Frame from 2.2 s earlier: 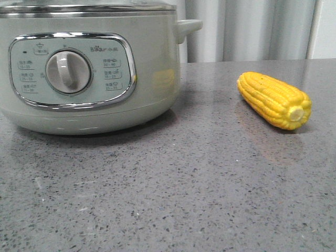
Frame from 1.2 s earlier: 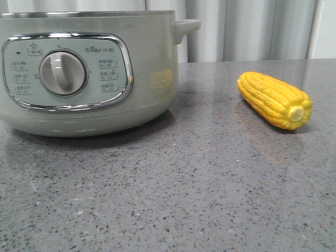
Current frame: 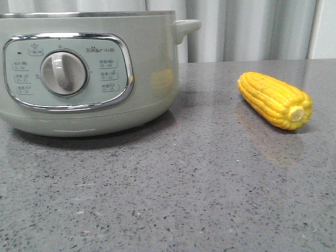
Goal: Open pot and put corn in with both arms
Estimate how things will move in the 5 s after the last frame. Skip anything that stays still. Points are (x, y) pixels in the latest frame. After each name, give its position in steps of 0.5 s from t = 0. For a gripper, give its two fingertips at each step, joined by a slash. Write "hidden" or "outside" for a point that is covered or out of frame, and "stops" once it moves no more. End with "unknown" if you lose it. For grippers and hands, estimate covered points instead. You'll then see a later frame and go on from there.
yellow corn cob: (274, 101) (274, 101) (274, 101) (274, 101) (273, 93) (270, 78) hidden hidden hidden hidden hidden
right black gripper: outside outside outside outside (280, 68)/(327, 63) (268, 93)/(310, 82) outside (147, 16)/(153, 11) outside outside outside

